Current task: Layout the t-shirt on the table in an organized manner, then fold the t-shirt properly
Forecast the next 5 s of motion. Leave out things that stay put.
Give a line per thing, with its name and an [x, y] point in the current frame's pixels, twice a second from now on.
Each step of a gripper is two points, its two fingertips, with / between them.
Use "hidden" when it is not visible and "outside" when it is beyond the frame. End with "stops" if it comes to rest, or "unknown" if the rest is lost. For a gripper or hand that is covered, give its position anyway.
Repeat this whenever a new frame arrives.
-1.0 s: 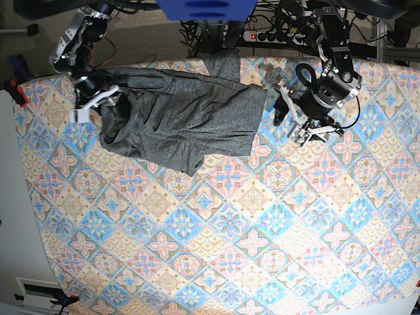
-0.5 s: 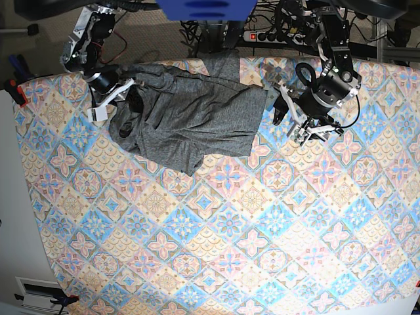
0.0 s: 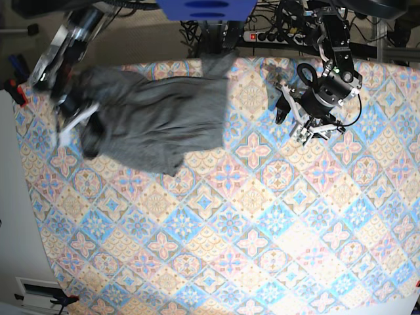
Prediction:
gray t-shirt: [156, 118] [143, 125] [131, 131] [133, 129] [149, 127] [158, 128] [169, 126] [188, 122] [195, 119] [193, 119] [185, 118]
robot's left gripper: [297, 140]/[277, 127] [299, 138]/[280, 125] [298, 137]/[279, 124] [298, 137]/[279, 123] [293, 135]/[274, 122] [292, 128]/[273, 116] [291, 129]/[272, 117] [291, 129]/[273, 117] [291, 128]/[272, 116] [260, 122]/[243, 107] [213, 115]/[202, 96]
robot's right gripper: [104, 125]/[101, 124] [84, 140]/[81, 140] [84, 153]/[79, 154] [104, 133]/[100, 134] [144, 122]/[139, 124] [146, 138]/[141, 140] [177, 126]/[173, 128] [193, 121]/[188, 123] [222, 98]/[204, 112] [206, 112]/[186, 124] [154, 123]/[134, 128]

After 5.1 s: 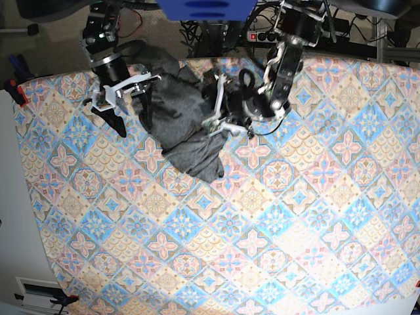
gray t-shirt: [183, 118] [172, 133] [160, 147] [153, 156] stops
robot's left gripper: [208, 124]/[196, 106] [178, 163]/[165, 146] [227, 150]/[211, 131] [280, 135]/[280, 135] [303, 126]/[303, 126] [298, 121]/[298, 121] [291, 84]/[291, 84] [264, 42]/[264, 42] [257, 16]/[257, 16] [285, 27]/[285, 27] [294, 36]/[294, 36]
robot's right gripper: [148, 124]/[128, 129] [147, 125]/[126, 129] [140, 148]/[135, 149] [162, 177]/[162, 177] [180, 157]/[180, 157] [159, 173]/[159, 173] [97, 114]/[97, 114] [96, 61]/[96, 61] [125, 30]/[124, 30] [124, 37]/[124, 37] [131, 32]/[131, 32]

